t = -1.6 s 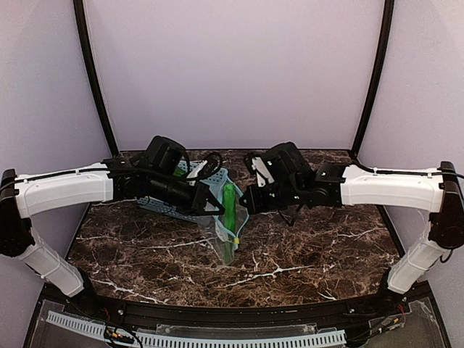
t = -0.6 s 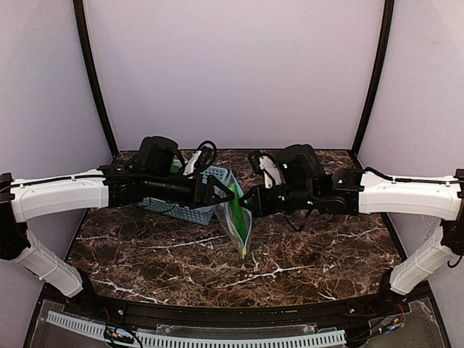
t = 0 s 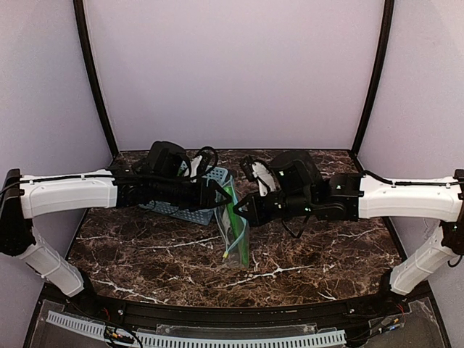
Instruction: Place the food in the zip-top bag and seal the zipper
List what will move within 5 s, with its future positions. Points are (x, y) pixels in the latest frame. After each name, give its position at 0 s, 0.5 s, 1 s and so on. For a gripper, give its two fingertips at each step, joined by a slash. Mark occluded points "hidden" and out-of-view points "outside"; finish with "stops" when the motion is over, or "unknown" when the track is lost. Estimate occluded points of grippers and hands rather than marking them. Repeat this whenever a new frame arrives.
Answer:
clear zip-top bag: (233, 224) (236, 223) (238, 223) (238, 217) (240, 221) (244, 220) (245, 222) (245, 227) stops
long green cucumber: (238, 225) (241, 222) (244, 218) (240, 215) (243, 220) (247, 221) (247, 222) (248, 223) (251, 225) stops
robot's left gripper: (217, 202)/(230, 199) (220, 210)/(233, 208) (217, 214)/(236, 213) (216, 203)/(236, 203) (213, 206)/(235, 214) (212, 203)/(233, 209) (225, 206)/(240, 208) (235, 207)/(235, 207) (236, 209)/(237, 209) (238, 207)/(238, 207) (228, 208)/(229, 208)
robot's right gripper: (234, 210)/(234, 210) (233, 212)/(233, 212) (243, 212)/(243, 212) (247, 215)/(248, 215) (247, 211)/(248, 211) (247, 209)/(247, 209) (246, 210)/(247, 210) (240, 208)/(254, 205) (239, 206)/(260, 202) (242, 209)/(266, 206) (239, 205)/(263, 202)

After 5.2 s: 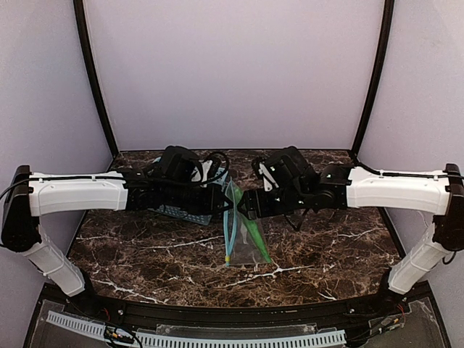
clear zip-top bag: (243, 228) (241, 226) (241, 224) (239, 222) (231, 222) (238, 221) (242, 218) (246, 226) (246, 231) stops
long green cucumber: (252, 225) (249, 221) (248, 220) (244, 220) (239, 224) (243, 223) (243, 220) (250, 226) (254, 233) stops
robot's left gripper: (232, 205)/(232, 205) (232, 204)/(232, 204) (232, 202)/(232, 202) (232, 202)/(233, 202) (234, 202)/(235, 202) (231, 205)/(231, 205) (219, 195)/(219, 195) (233, 211)/(233, 211) stops
robot's right gripper: (238, 208)/(261, 205) (231, 205)/(256, 201) (229, 183)/(256, 181) (232, 190)/(257, 186) (232, 197)/(255, 195) (237, 203)/(241, 202) (248, 196)/(248, 196) (240, 208)/(258, 206) (241, 209)/(258, 206) (242, 200)/(261, 198) (242, 205)/(258, 203)

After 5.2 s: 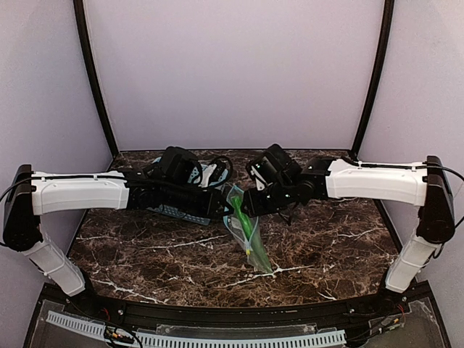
clear zip-top bag: (245, 229) (244, 227) (244, 224) (244, 224) (245, 223) (251, 219) (252, 212) (251, 213) stops
long green cucumber: (251, 233) (250, 231) (249, 226) (249, 228) (250, 227) (253, 221) (254, 215) (254, 215) stops
robot's left gripper: (232, 211)/(233, 211) (232, 211)/(233, 211) (224, 209)/(224, 209) (227, 209)/(228, 209) (220, 211)/(220, 211) (213, 210)/(231, 212) (185, 165)/(200, 169) (186, 182)/(198, 189) (180, 187)/(192, 195) (181, 192)/(191, 199) (178, 193)/(186, 199)
robot's right gripper: (243, 208)/(256, 206) (245, 210)/(252, 209) (247, 205)/(257, 204) (241, 212)/(255, 210) (256, 215)/(256, 215) (260, 207)/(261, 207) (259, 204)/(260, 204) (258, 204)/(258, 204) stops

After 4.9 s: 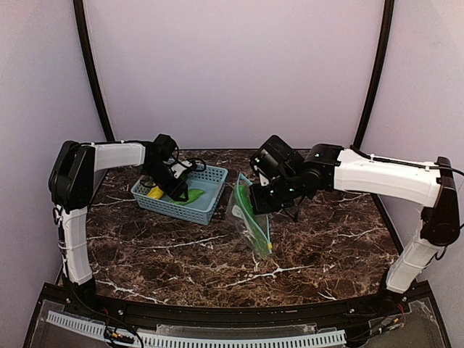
clear zip-top bag: (249, 215) (249, 214) (249, 214) (247, 212) (244, 213) (242, 214) (244, 212) (250, 211) (253, 211) (252, 211) (247, 204)
long green cucumber: (252, 218) (252, 217) (252, 216) (249, 214) (246, 215) (245, 216) (247, 213) (253, 213) (257, 213) (255, 210) (249, 205)
light green bumpy gourd: (186, 196) (186, 195) (185, 175) (201, 149) (232, 141) (244, 149) (244, 161) (245, 175) (245, 189) (248, 208) (251, 220)
robot's left gripper: (178, 193)/(187, 200) (178, 195)/(185, 201) (179, 181)/(185, 185) (189, 146)/(196, 147) (237, 150)/(244, 151) (239, 155)/(246, 157) (238, 166)/(246, 169) (238, 177)/(247, 181) (235, 194)/(246, 197) (234, 196)/(255, 201) (212, 191)/(235, 191)
robot's right gripper: (255, 206)/(256, 206) (255, 205)/(256, 205) (256, 205)/(256, 205) (253, 203)/(253, 202) (249, 203)/(249, 203) (248, 202)/(248, 202) (248, 198)/(249, 198) (250, 197)/(250, 197) stops

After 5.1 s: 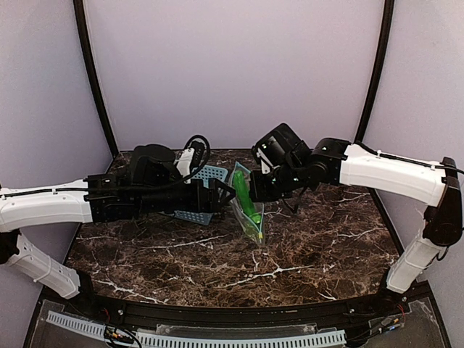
clear zip-top bag: (246, 202) (246, 204) (248, 211) (252, 223) (252, 221) (252, 218) (250, 216) (248, 213) (247, 213) (242, 217) (246, 218)
long green cucumber: (248, 204) (247, 206) (251, 210) (257, 219) (256, 218) (255, 215) (252, 214) (249, 212) (247, 212) (243, 216) (246, 217)
light green bumpy gourd: (251, 221) (251, 222) (253, 228) (255, 236) (255, 234) (256, 233) (255, 231) (252, 229) (251, 228) (249, 237) (254, 238)
robot's left gripper: (211, 193)/(234, 193) (219, 208)/(239, 203) (233, 212)/(238, 211) (238, 216)/(238, 216) (240, 214)/(240, 214) (240, 214)/(240, 214) (240, 214)/(240, 214) (240, 215)/(240, 215) (239, 215)/(239, 215) (234, 211)/(235, 211) (234, 212)/(234, 211)
robot's right gripper: (251, 194)/(251, 194) (250, 195)/(251, 195) (252, 201)/(252, 201) (245, 214)/(268, 210) (246, 241)/(271, 231) (248, 239)/(274, 230) (248, 230)/(272, 224) (249, 223)/(266, 219) (249, 221)/(266, 217) (249, 211)/(269, 208) (249, 213)/(258, 211)

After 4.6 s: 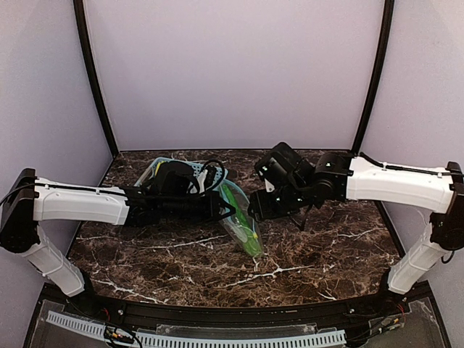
clear zip-top bag: (241, 218) (248, 218) (254, 218) (255, 217) (252, 217) (248, 216) (245, 215) (245, 215) (244, 215) (243, 214) (241, 210)
long green cucumber: (241, 217) (248, 217) (255, 216) (255, 215) (251, 214) (247, 213) (244, 213) (244, 213) (243, 214) (242, 213) (240, 208)
light green bumpy gourd: (248, 240) (256, 237) (265, 234) (264, 234) (259, 234) (255, 232) (252, 232) (253, 231) (251, 232) (251, 232) (249, 227)
yellow banana: (158, 182) (158, 182) (158, 182) (158, 182) (158, 182) (158, 182) (158, 182) (158, 182) (158, 182) (154, 181) (157, 170)
robot's left gripper: (234, 211)/(235, 211) (234, 213)/(234, 213) (221, 214)/(225, 213) (206, 204)/(225, 203) (177, 182)/(195, 174) (179, 176)/(195, 165) (173, 177)/(191, 166) (158, 171)/(179, 165) (154, 177)/(172, 176) (158, 177)/(165, 177) (148, 148)/(155, 146)
robot's right gripper: (249, 212)/(267, 209) (251, 212)/(256, 211) (261, 205)/(261, 205) (263, 206)/(263, 206) (263, 206)/(263, 206) (258, 204)/(259, 204) (256, 204)/(256, 204) (256, 204)/(256, 204) (253, 205)/(253, 205) (252, 204)/(252, 204) (251, 201)/(252, 201)

